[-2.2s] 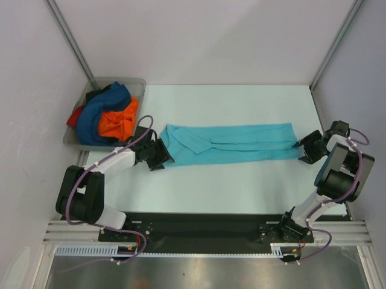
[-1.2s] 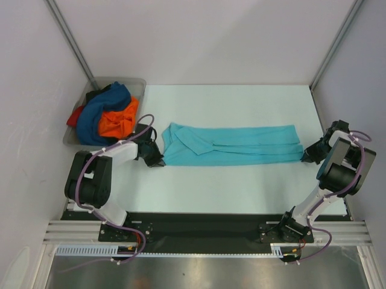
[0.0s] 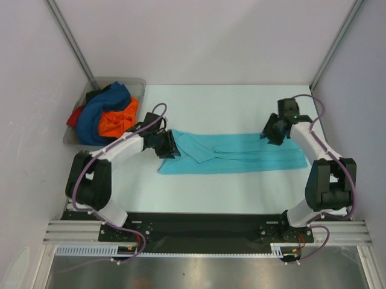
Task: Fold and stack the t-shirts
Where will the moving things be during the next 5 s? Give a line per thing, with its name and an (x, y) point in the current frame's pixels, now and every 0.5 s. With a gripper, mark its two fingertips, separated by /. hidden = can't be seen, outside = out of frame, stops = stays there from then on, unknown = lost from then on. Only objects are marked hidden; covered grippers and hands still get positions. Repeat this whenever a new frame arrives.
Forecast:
robot's left gripper: (174, 157)/(180, 155) (181, 159)/(184, 158) (180, 161)/(183, 160) (180, 163)/(182, 162) (193, 147)/(196, 146) (200, 163)/(203, 162) (195, 171)/(198, 171) (194, 171)/(197, 171) (194, 171)/(196, 171) (193, 171)/(196, 171) (180, 157)/(186, 157)
robot's right gripper: (262, 138)/(269, 142) (215, 159)/(215, 159) (214, 158)/(214, 158) (221, 150)/(221, 150) (243, 154)/(244, 154) (248, 164)/(251, 165) (253, 151)/(258, 153) (272, 139)/(281, 143) (284, 154)/(293, 160) (286, 139)/(295, 144) (265, 132)/(277, 140)

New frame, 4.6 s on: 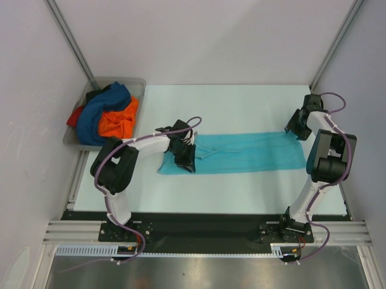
robot's left gripper: (192, 171)/(194, 171) (171, 149)/(178, 148) (174, 144)/(180, 142) (173, 140)/(179, 137) (174, 144)/(178, 142) (175, 143)/(178, 142) (176, 144)/(180, 141) (178, 144)/(181, 142) (177, 143)/(182, 140) (177, 143)/(183, 140) (173, 142)/(180, 139)
robot's right gripper: (288, 133)/(297, 139) (237, 134)/(248, 143) (205, 147)/(211, 154) (200, 152)/(206, 160) (198, 152)/(202, 158) (198, 153)/(201, 157) (198, 153)/(201, 157) (198, 153)/(201, 157) (201, 154)/(202, 155) (201, 154)/(202, 155) (204, 153)/(204, 153)

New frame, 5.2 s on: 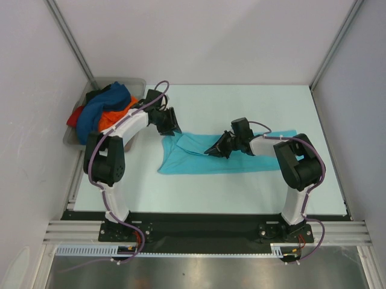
robot's left gripper: (175, 135)/(181, 133) (178, 141)/(183, 139) (182, 143)/(182, 143) (178, 143)/(178, 143) (175, 149)/(184, 146) (183, 152)/(188, 150) (179, 153)/(187, 151) (186, 146)/(188, 146) (184, 147)/(184, 147) (175, 160)/(180, 158) (185, 154)/(189, 152)
robot's right gripper: (206, 153)/(206, 153) (207, 155)/(207, 155) (208, 155)/(208, 155) (210, 156)/(210, 156) (211, 156)/(211, 156) (210, 154)/(210, 154) (210, 155)/(210, 155) (209, 155)/(209, 155) (211, 156)/(211, 156) (214, 164)/(216, 166) (211, 153)/(216, 155)

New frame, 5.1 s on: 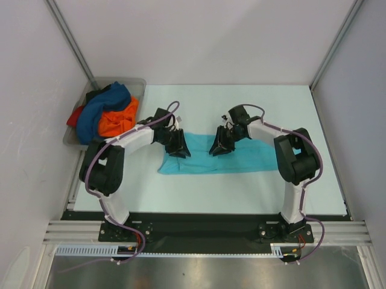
robot's left gripper: (185, 156)/(190, 155) (178, 154)/(188, 152) (175, 166)/(185, 164) (180, 168)/(186, 167) (183, 165)/(187, 164) (174, 170)/(179, 169) (175, 164)/(182, 162) (180, 169)/(185, 167) (177, 161)/(183, 159) (187, 170)/(190, 169) (178, 169)/(182, 168)
robot's right gripper: (210, 153)/(213, 155) (216, 151)/(219, 152) (215, 156)/(222, 159) (213, 162)/(218, 165) (214, 164)/(218, 166) (217, 164)/(217, 164) (217, 161)/(217, 161) (221, 156)/(226, 158) (211, 155)/(216, 156) (200, 162)/(202, 163) (217, 165)/(219, 165)

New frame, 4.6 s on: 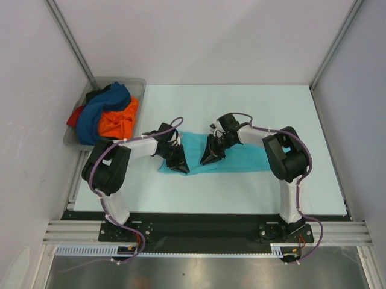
robot's left gripper: (186, 172)/(189, 171) (176, 167)/(183, 165) (176, 165)/(184, 164) (180, 171)/(186, 170) (185, 158)/(185, 158) (186, 138)/(186, 138) (183, 145)/(183, 145) (179, 156)/(180, 156) (170, 158)/(178, 156) (188, 157)/(191, 156) (178, 152)/(185, 150)
robot's right gripper: (201, 163)/(203, 164) (218, 164)/(220, 165) (216, 160)/(222, 162) (214, 162)/(218, 164) (215, 160)/(215, 160) (215, 145)/(215, 145) (215, 148)/(215, 148) (213, 156)/(213, 156) (217, 155)/(224, 157) (208, 155)/(208, 155) (218, 151)/(221, 153)

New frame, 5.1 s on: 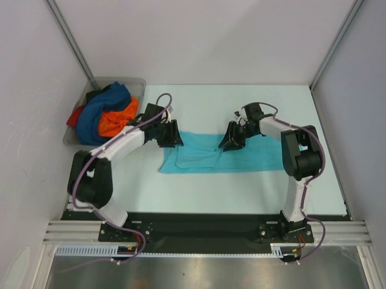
turquoise t-shirt: (232, 153) (232, 153) (232, 153) (232, 153) (232, 153) (233, 151) (236, 142) (237, 137) stops
robot's left gripper: (175, 146)/(183, 145) (183, 162)/(185, 161) (164, 154)/(174, 151) (160, 182)/(169, 174) (165, 178)/(172, 170) (165, 164)/(166, 163) (168, 133)/(168, 133) (175, 111)/(179, 109) (163, 121)/(176, 116) (175, 150)/(188, 147) (172, 154)/(185, 151)
robot's right gripper: (219, 147)/(223, 150) (201, 161)/(202, 162) (206, 138)/(216, 141) (192, 129)/(200, 125) (188, 135)/(191, 133) (188, 137)/(188, 137) (202, 118)/(202, 118) (219, 99)/(224, 101) (255, 109)/(271, 113) (248, 161)/(262, 159) (247, 166)/(258, 161)

